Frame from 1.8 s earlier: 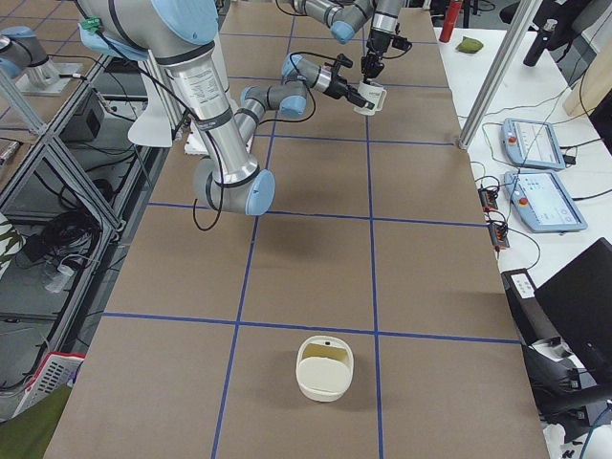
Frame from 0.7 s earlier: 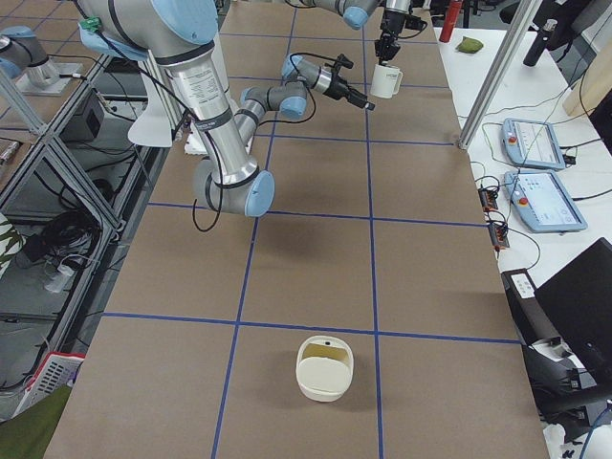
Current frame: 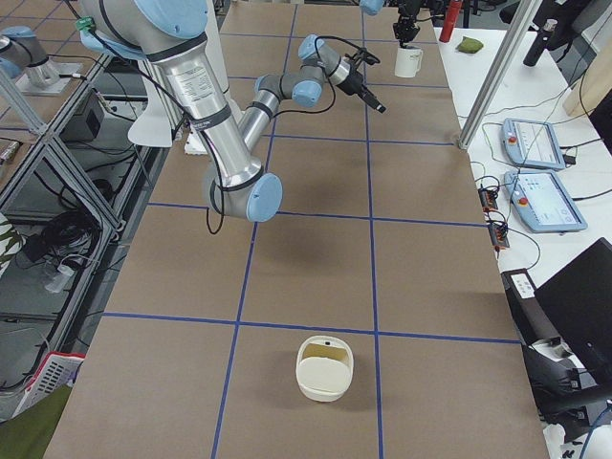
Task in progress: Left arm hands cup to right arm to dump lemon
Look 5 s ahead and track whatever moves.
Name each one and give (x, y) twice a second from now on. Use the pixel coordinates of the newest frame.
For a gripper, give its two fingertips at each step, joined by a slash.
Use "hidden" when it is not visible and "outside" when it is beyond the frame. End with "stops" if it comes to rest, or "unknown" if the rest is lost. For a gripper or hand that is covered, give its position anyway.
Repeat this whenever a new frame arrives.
white mug: (408, 62) (399, 58) (389, 53) (367, 48) (348, 44) (344, 47) stops
robot's left gripper: (397, 61)/(397, 61) (399, 54)/(399, 54) (379, 52)/(379, 53) (355, 44)/(355, 44) (341, 42)/(341, 43) (338, 43)/(338, 44) (336, 43)/(338, 47) (337, 36)/(341, 45) (351, 19)/(352, 26) (359, 2)/(357, 11) outside/(357, 2)
robot's right gripper: (375, 101)/(384, 111) (379, 136)/(387, 151) (374, 168)/(384, 186) (366, 198)/(376, 219) (357, 215)/(367, 237) (355, 221)/(363, 245) (353, 224)/(361, 248) (351, 225)/(359, 250) (349, 231)/(353, 258) (336, 255)/(339, 286) (321, 274)/(321, 307)

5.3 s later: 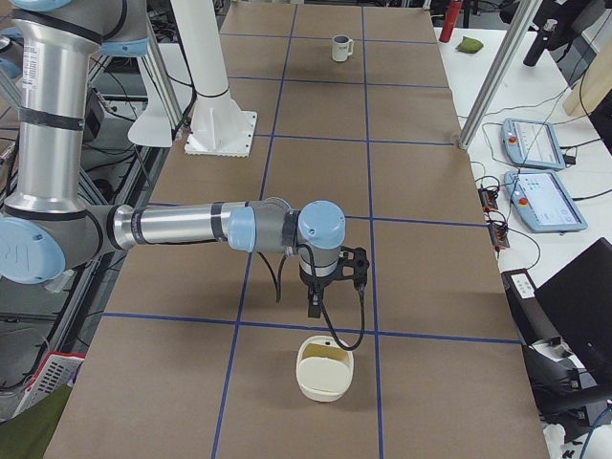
robot's right gripper: (316, 277)/(314, 311) (314, 279)/(311, 313) (314, 281)/(311, 315) (315, 285)/(312, 319) (320, 284)/(318, 318) (330, 279)/(331, 314) (345, 279)/(346, 313) (350, 279)/(352, 313) stops

